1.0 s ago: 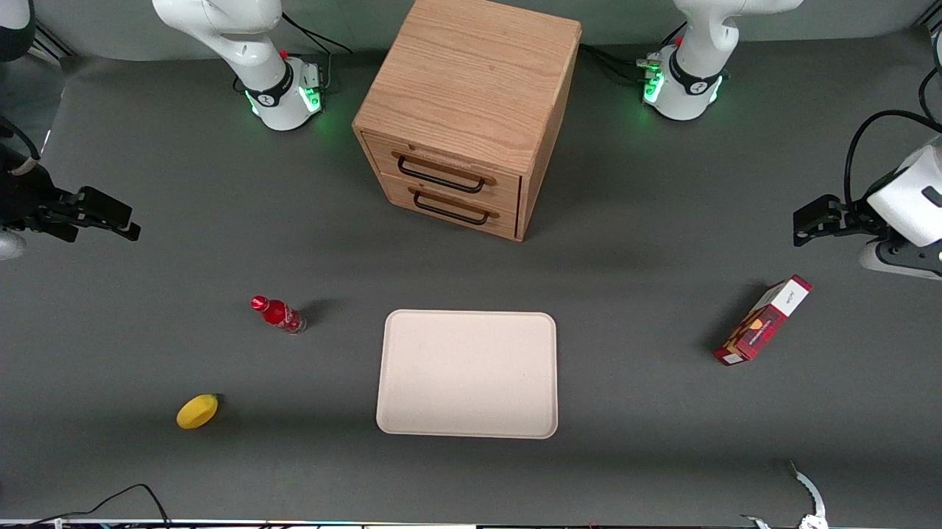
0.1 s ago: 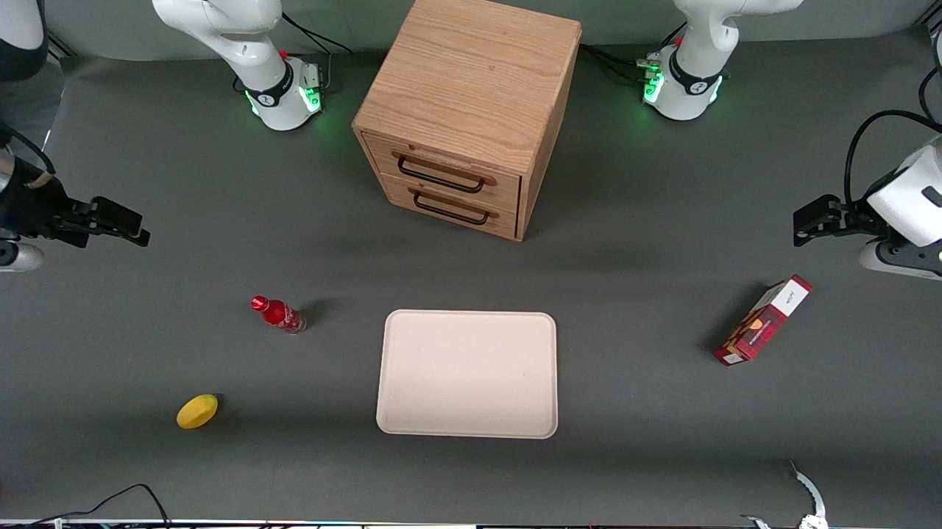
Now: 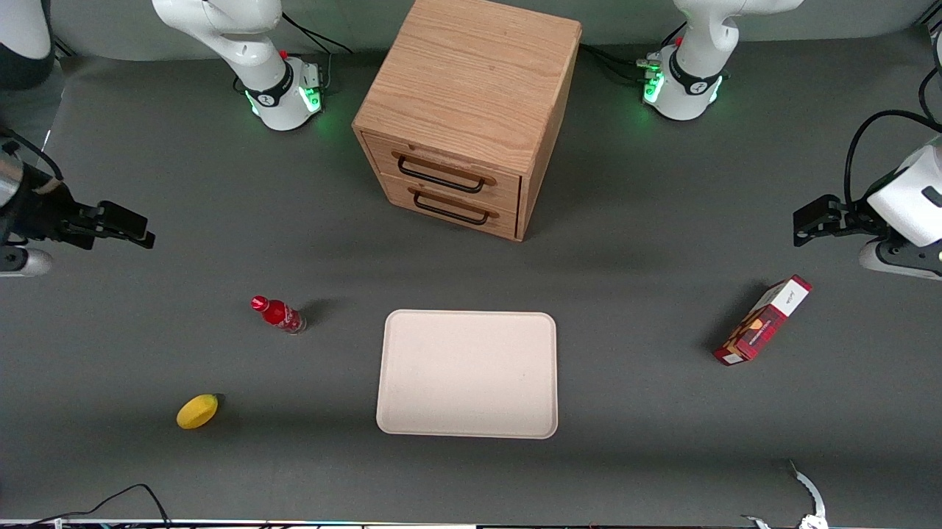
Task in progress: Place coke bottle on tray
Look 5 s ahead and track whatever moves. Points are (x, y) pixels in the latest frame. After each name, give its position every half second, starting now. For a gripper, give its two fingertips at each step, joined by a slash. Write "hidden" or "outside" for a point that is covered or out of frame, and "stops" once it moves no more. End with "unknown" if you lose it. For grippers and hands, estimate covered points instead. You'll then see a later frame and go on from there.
red coke bottle: (280, 314) (280, 314) (280, 314) (280, 314) (280, 314) (280, 314) (280, 314) (271, 318) (243, 314) (233, 305) (255, 308)
gripper: (97, 245)/(153, 244) (151, 271)/(201, 272) (191, 286)/(238, 285) (217, 294)/(260, 294) (232, 299)/(272, 298) (240, 302)/(277, 300) (257, 303)/(271, 302) (253, 306)/(267, 306) (210, 301)/(226, 300) (179, 280)/(198, 280) (223, 288)/(241, 286)

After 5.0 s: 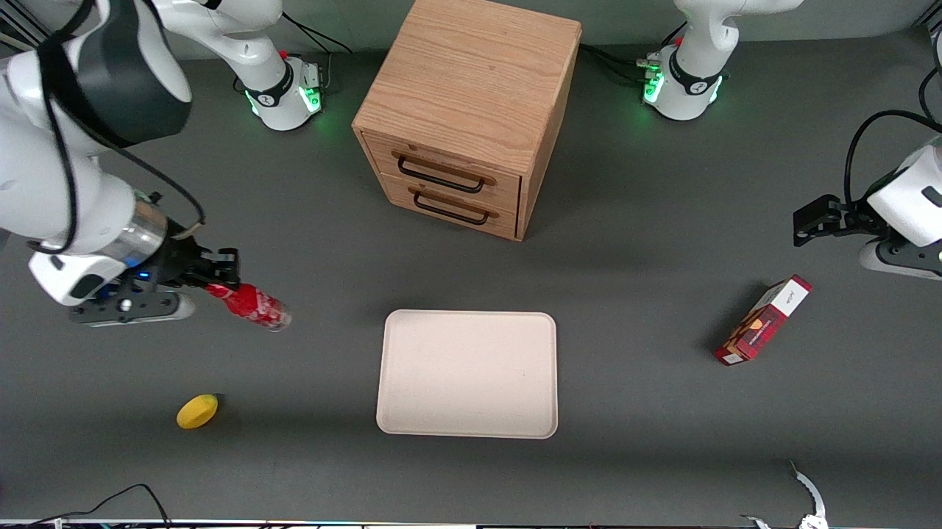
red coke bottle: (252, 306) (313, 352) (366, 393) (389, 413) (400, 406) stops
gripper: (218, 287)/(237, 285) (275, 335)/(293, 332) (338, 378)/(355, 374) (360, 396)/(377, 392) (377, 390)/(393, 386) (375, 390)/(390, 387) (363, 391)/(396, 385) (356, 391)/(401, 382) (343, 385)/(390, 380) (245, 350)/(297, 352) (110, 288)/(167, 294)

